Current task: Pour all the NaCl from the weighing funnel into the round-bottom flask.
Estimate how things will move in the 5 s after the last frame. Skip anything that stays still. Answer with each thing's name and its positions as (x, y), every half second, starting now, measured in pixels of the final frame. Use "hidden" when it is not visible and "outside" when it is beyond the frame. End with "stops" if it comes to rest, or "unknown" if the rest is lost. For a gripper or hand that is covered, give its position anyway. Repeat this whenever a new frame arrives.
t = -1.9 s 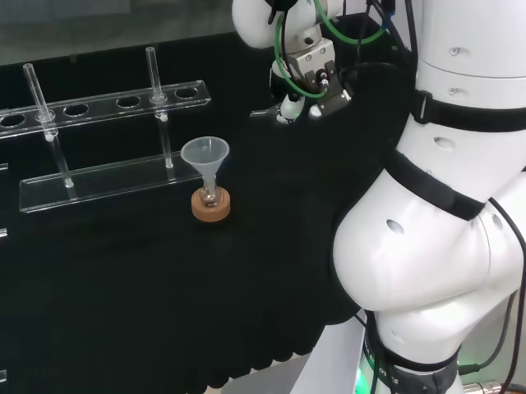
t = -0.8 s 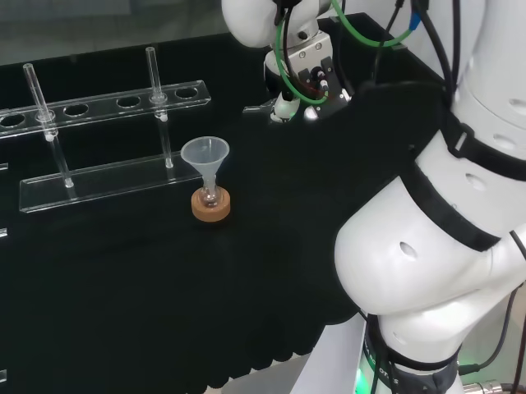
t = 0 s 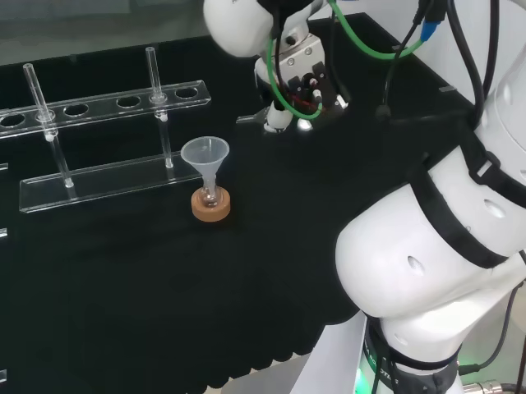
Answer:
glass weighing funnel: (276, 119) (262, 128) (257, 130) (251, 129) (248, 126) (243, 126) (242, 126) (246, 126) (245, 126) (226, 111) (230, 112)
robot's hand: (276, 126) (264, 134) (260, 138) (256, 137) (254, 134) (253, 132) (251, 130) (253, 129) (254, 129) (234, 114) (240, 110)

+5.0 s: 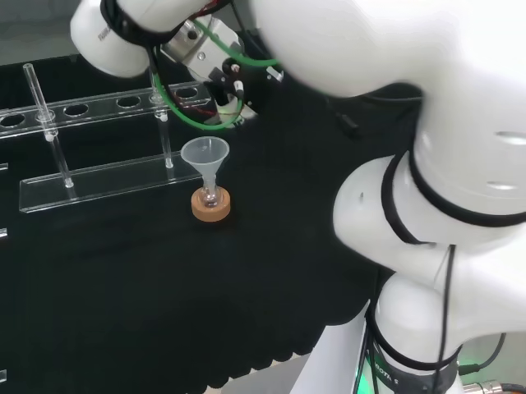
glass weighing funnel: (230, 112) (236, 117) (241, 122) hidden hidden hidden hidden hidden hidden hidden hidden
robot's hand: (240, 110) (258, 123) (246, 126) (254, 128) (243, 123) (244, 124) (241, 122) (241, 118) stops

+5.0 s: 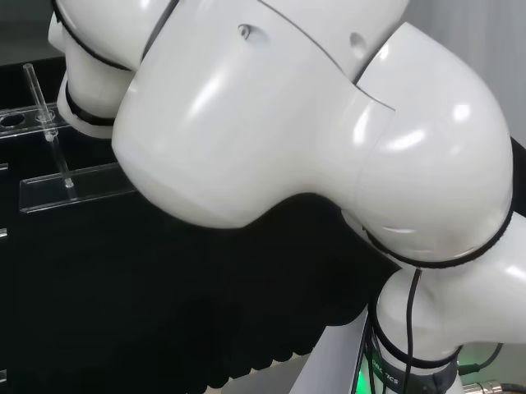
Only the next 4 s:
robot's hand: (242, 118) (241, 115) (238, 113) (234, 111) (231, 109) (231, 109) (236, 109) (242, 107) (252, 105)

